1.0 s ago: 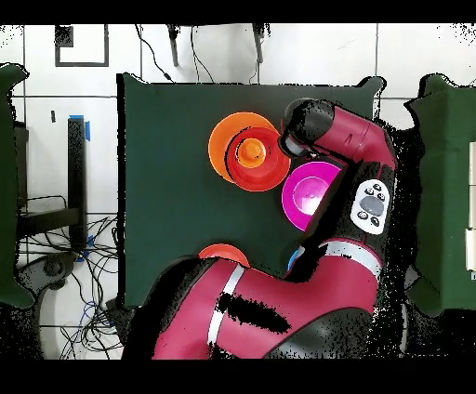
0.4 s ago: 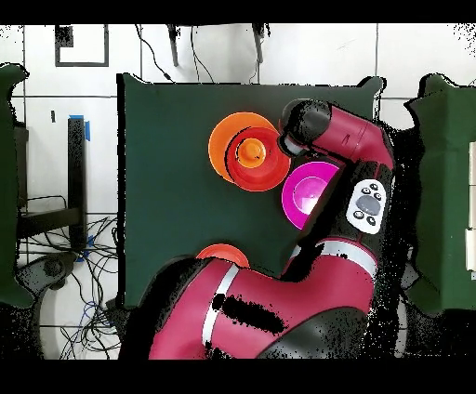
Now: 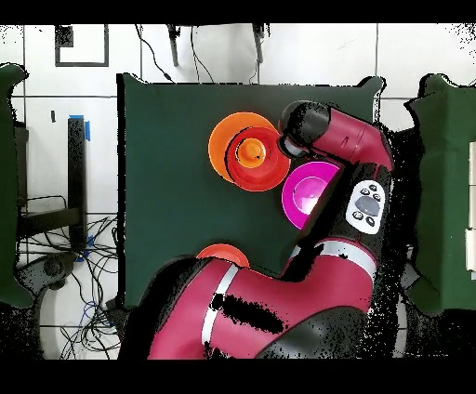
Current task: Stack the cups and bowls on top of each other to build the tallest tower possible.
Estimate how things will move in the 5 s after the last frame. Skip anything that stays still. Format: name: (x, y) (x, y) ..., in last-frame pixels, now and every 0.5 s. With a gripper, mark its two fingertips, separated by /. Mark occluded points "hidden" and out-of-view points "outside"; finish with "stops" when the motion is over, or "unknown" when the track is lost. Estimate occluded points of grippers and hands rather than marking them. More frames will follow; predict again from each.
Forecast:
gripper: (300, 139)/(310, 149) (298, 150)/(308, 159) (305, 156)/(305, 156) (306, 158)/(306, 158) (301, 154)/(311, 164) (304, 156)/(314, 166) (314, 160)/(324, 171) (322, 163)/(331, 173) stops

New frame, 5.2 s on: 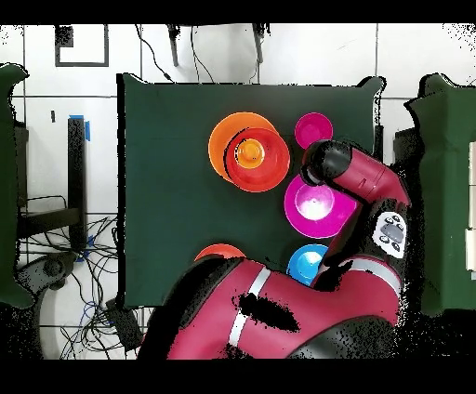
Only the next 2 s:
large magenta bowl: (321, 203) (341, 201) (341, 201) (338, 210) (329, 206)

